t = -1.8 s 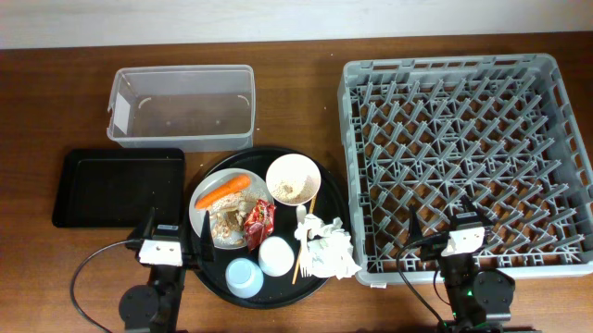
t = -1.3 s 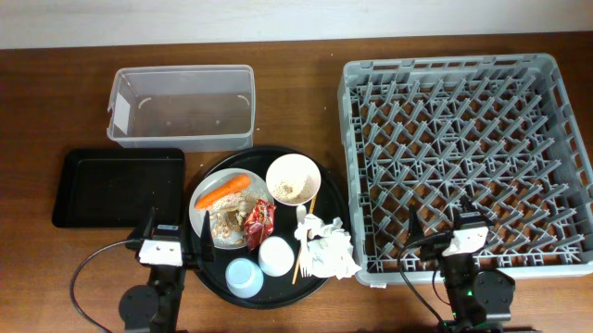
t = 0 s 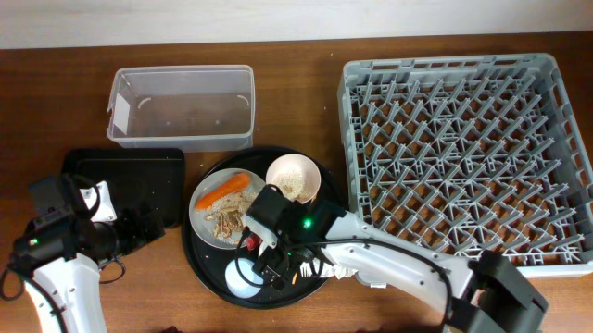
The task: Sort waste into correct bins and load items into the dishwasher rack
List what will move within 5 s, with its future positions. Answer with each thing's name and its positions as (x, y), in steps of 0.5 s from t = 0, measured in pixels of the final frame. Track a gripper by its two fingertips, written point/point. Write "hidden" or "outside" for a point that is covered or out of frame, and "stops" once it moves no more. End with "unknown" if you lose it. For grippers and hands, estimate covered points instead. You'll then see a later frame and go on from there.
white cup: hidden hidden hidden (551, 214) (536, 218) stops
light blue cup: (244, 277) (244, 277) (244, 277) (244, 277) (244, 277) hidden hidden hidden (572, 177) hidden hidden
robot's left gripper: (117, 247)/(160, 222) (117, 247)/(160, 222) (117, 246)/(160, 221) (117, 246)/(160, 221) (117, 246)/(160, 221) (126, 244)/(168, 223) (127, 245)/(168, 223) (127, 245)/(168, 223) (127, 246)/(168, 224) (128, 242)/(169, 220) (228, 222)/(268, 235)
robot's right gripper: (265, 277)/(291, 239) (265, 259)/(281, 238) (458, 146)/(490, 150) (554, 192)/(578, 213) (433, 161)/(479, 169) (229, 295)/(254, 254) (233, 282)/(250, 256) (453, 121)/(487, 128) (568, 165)/outside (449, 158)/(494, 173) (427, 198)/(472, 210)

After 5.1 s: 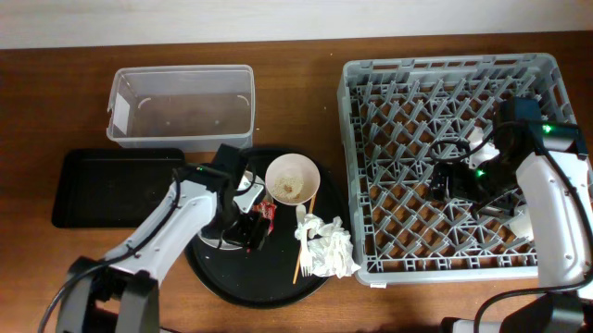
red wrapper: (261, 222) (245, 169) (217, 93) hidden hidden (239, 116) (239, 116) (239, 116) hidden (239, 116) (239, 116)
small crumpled white tissue: (317, 227) (317, 227) (317, 227) (301, 199) (261, 130) (226, 99) (196, 124) (196, 124) hidden hidden (195, 125)
large crumpled white napkin: (332, 254) (332, 254) (332, 254) (332, 254) (332, 254) (332, 254) (332, 254) (321, 251) (250, 114) (213, 111) (206, 110)
robot's left gripper: (228, 235)/(265, 244) (247, 232)/(247, 232) (200, 112)/(208, 112) (286, 215)/(324, 231) (296, 234)/(296, 234) (197, 108)/(212, 108) (295, 225)/(332, 247) (333, 251)/(333, 251) (213, 94)/(213, 94) (198, 171)/(236, 181) (212, 188)/(237, 198)

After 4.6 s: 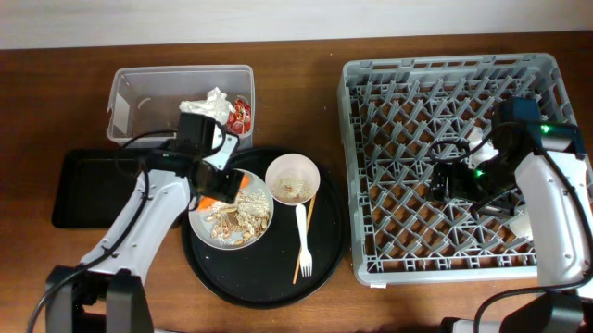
orange carrot: (223, 191) (226, 192) (224, 195) (206, 198) (132, 204) (99, 204) stops
robot's left gripper: (204, 175)/(236, 185) (215, 189)/(234, 197) (217, 181)/(235, 189) (212, 177)/(223, 181) (111, 187)/(123, 180) (79, 204)/(112, 173) (199, 233)/(233, 228) (204, 213)/(237, 212) (213, 213)/(235, 213) (217, 211)/(238, 211) (213, 197)/(224, 197)

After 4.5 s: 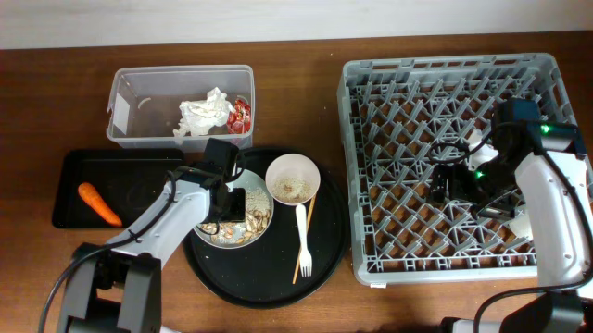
light grey plate: (231, 208) (231, 208) (231, 208) (231, 208) (231, 208) (221, 222) (220, 229) (216, 222) (185, 199) (157, 184) (148, 175)
rice and food scraps: (239, 216) (239, 216) (239, 216) (239, 216) hidden (230, 231) (228, 239) (225, 231) (194, 207) (161, 194) (149, 194)
pale pink bowl: (293, 179) (293, 179) (293, 179) (293, 179) (293, 179) (278, 173) (266, 171) stops
white plastic fork: (303, 241) (303, 241) (303, 241) (303, 241) (303, 241) (305, 230) (303, 222) stops
wooden chopstick: (305, 234) (305, 234) (305, 234) (305, 234) (305, 234) (304, 222) (300, 214) stops
robot's left gripper: (217, 211)/(238, 211) (213, 197)/(224, 197) (100, 180)/(109, 173) (197, 199)/(240, 195) (239, 240)/(259, 249) (256, 242)/(258, 242) (254, 242)/(259, 244) (256, 235)/(256, 235) (247, 209)/(247, 209) (194, 173)/(194, 173) (172, 159)/(172, 159)

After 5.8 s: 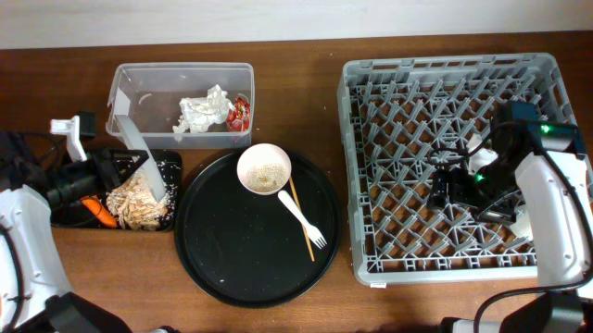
light grey plate: (141, 158) (158, 155) (221, 192) (246, 234) (252, 236) (256, 237) stops
pale pink bowl: (264, 169) (264, 169) (264, 169) (265, 167) hidden hidden hidden (164, 176) (152, 169) (145, 166) (139, 168)
robot's left gripper: (146, 155)/(146, 155) (144, 150)/(144, 150) (241, 209)/(241, 209) (271, 246)/(279, 250) (282, 154)/(316, 180) (285, 179)/(291, 183) (276, 184)/(276, 184) (193, 166)/(193, 166) (164, 154)/(164, 154) (145, 165)/(145, 165) (140, 163)/(140, 163)

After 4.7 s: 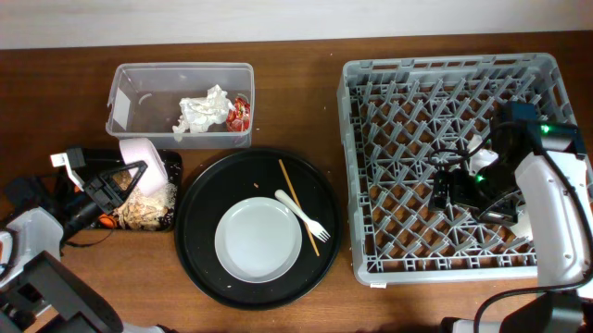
pale pink bowl: (144, 166) (135, 169) (138, 169) (160, 181) (244, 236) (254, 243) (265, 227) (328, 147) hidden (572, 71) (556, 96)
robot's left gripper: (144, 164)/(144, 164) (133, 163)/(133, 163) (131, 163)/(131, 163) (157, 154)/(157, 154) (269, 243)/(272, 244) (160, 226)/(205, 216) (126, 242)/(169, 218) stops
robot's right gripper: (430, 208)/(476, 220) (430, 211)/(477, 222) (430, 211)/(477, 223) (430, 211)/(477, 223) (430, 211)/(477, 222) (380, 214)/(423, 210) (270, 243)/(291, 233) (341, 160)/(341, 160) (566, 32)/(566, 32) (591, 66)/outside (564, 105)/(564, 105)

